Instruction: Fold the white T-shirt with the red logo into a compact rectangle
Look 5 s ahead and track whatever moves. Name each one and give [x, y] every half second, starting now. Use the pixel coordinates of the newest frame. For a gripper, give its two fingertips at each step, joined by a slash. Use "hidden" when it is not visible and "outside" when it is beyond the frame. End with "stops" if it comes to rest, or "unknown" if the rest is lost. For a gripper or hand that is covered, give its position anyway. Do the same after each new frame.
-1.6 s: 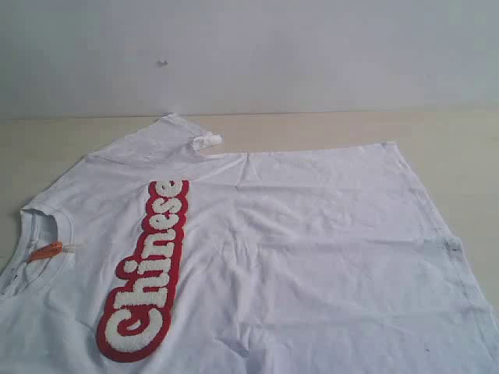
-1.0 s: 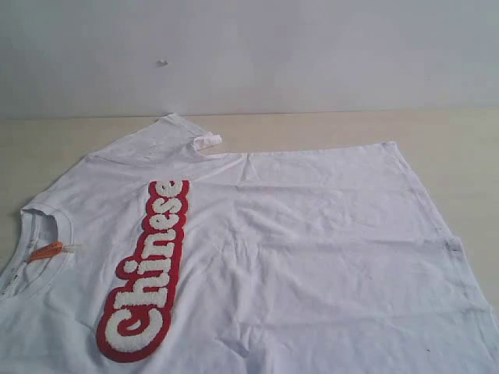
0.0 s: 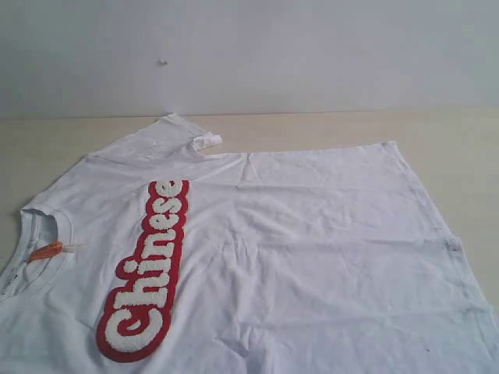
robot's left gripper: outside outside outside outside outside [13, 161]/outside [32, 212]/outside [30, 228]/outside [32, 231]/outside [33, 235]/outside [33, 234]/outside
robot's right gripper: outside outside outside [479, 115]/[479, 115] [457, 159]/[461, 144] [460, 152]/[464, 136] [460, 148]/[463, 132] [459, 146]/[463, 130] [451, 162]/[454, 147] [446, 172]/[448, 158] [442, 151]/[445, 136]

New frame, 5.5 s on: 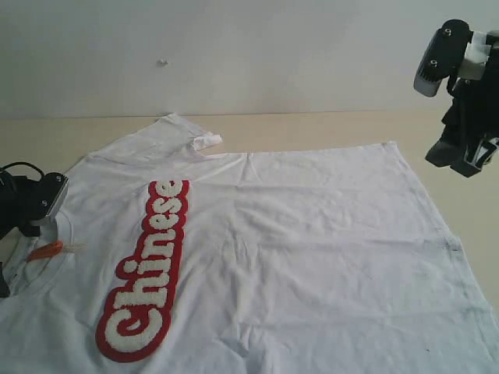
robot's right gripper: [429, 163]/[446, 124] [417, 159]/[445, 107] [442, 176]/[470, 114] [463, 255]/[440, 192] [457, 278]/[431, 220] [457, 283]/[428, 225] [459, 290]/[428, 232] [458, 290]/[428, 231] [458, 290]/[428, 231] [457, 289]/[427, 231] [440, 260]/[439, 257]

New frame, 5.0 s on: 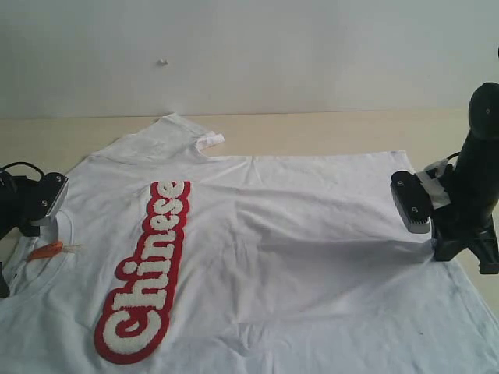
white T-shirt with red logo: [243, 264] [243, 264] [243, 264] [243, 264] [243, 264] [243, 264] [242, 265] [242, 265] [242, 265] [240, 261] [230, 232]
robot's left gripper: [33, 234]/outside [33, 234]/outside [33, 234]/outside [33, 234]/outside [33, 234]/outside [34, 235]/outside [20, 259]/[17, 263] stops
robot's right gripper: [440, 261]/[438, 256] [439, 259]/[438, 257] [438, 259]/[438, 257] [438, 259]/[438, 257] [439, 259]/[438, 257] [439, 259]/[438, 257] [439, 259]/[438, 257] [439, 259]/[438, 257] [439, 259]/[438, 257] [439, 259]/[438, 257] [427, 236]/[427, 234]

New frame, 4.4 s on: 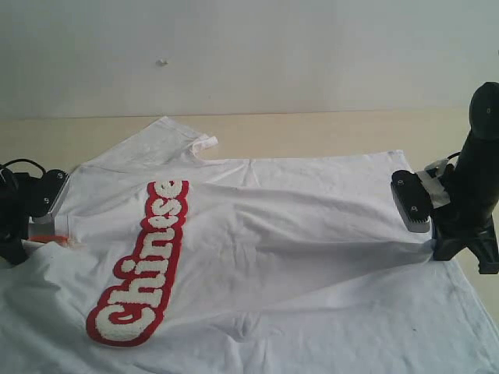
white T-shirt with red logo: [242, 265] [231, 236] [221, 207] [211, 178] [220, 117] [222, 82] [218, 90] [238, 206] [222, 189] [215, 192] [215, 195]
robot's left gripper: [20, 259]/[17, 263] [20, 259]/[17, 263] [16, 255]/[14, 259] outside outside outside outside outside [18, 109]/[20, 113] [23, 78]/[43, 115] [14, 75]/[46, 107]
robot's right gripper: [439, 259]/[438, 257] [428, 238]/[428, 236] [432, 227]/[431, 225] [486, 91]/[487, 88] outside outside outside outside [434, 105]/[436, 103] [405, 103]/[418, 93] [412, 87]/[434, 77]

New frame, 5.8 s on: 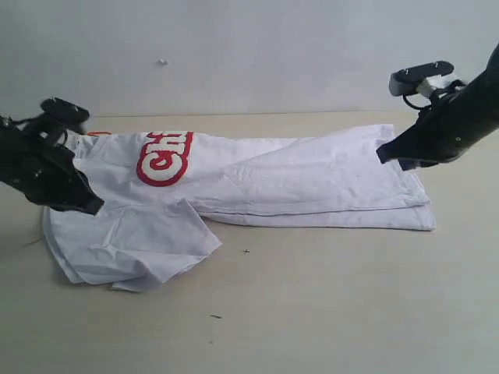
white T-shirt with red logo: [217, 196] [217, 196] [215, 199] [208, 220] [204, 232] [204, 232] [206, 230] [211, 225] [216, 221] [221, 216] [224, 214]
robot's left gripper: [96, 204]/[96, 205] [108, 253]/[109, 253] [100, 270]/[101, 270] [88, 298]/[88, 298] [69, 280]/[69, 280] [131, 301]/[138, 323] [146, 301]/[156, 347] [151, 313]/[153, 327] [113, 292]/[112, 296] [144, 198]/[141, 201] [162, 147]/[152, 167]
robot's right gripper: [402, 167]/[402, 167] [396, 206]/[396, 206] [397, 214]/[398, 214] [408, 235]/[408, 235] [418, 237]/[418, 237] [425, 199]/[425, 199] [424, 196]/[424, 196] [423, 194]/[424, 194] [423, 192]/[424, 192] [424, 173]/[424, 173] [424, 170]/[425, 170]

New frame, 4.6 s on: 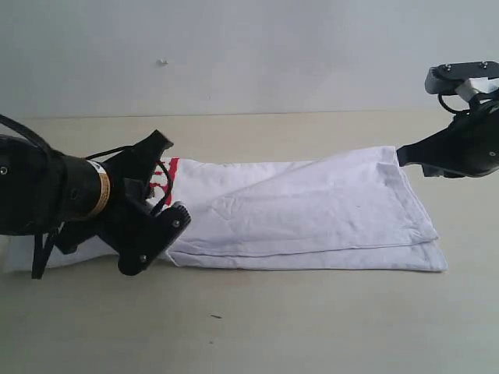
white T-shirt with red logo: [222, 215] [224, 214] [225, 214] [225, 214] [225, 214] [225, 214] [225, 214] [226, 215] [229, 216] stops
robot's left gripper: [150, 189]/[141, 197] [150, 163]/[150, 168] [111, 203]/[135, 229] [103, 209]/[117, 226] [102, 187]/[103, 191] [101, 139]/[107, 166] [116, 200]/[116, 200] [128, 248]/[128, 249] [131, 208]/[132, 208] [74, 205]/[75, 205] [11, 196]/[55, 194]
robot's right gripper: [424, 172]/[424, 172] [424, 170]/[425, 170] [424, 173]/[424, 173] [424, 171]/[424, 171] [424, 170]/[424, 170] [424, 168]/[424, 168] [416, 202]/[416, 202] [411, 219]/[411, 219] [406, 250]/[407, 250] [423, 261]/[423, 261] [423, 258]/[423, 258]

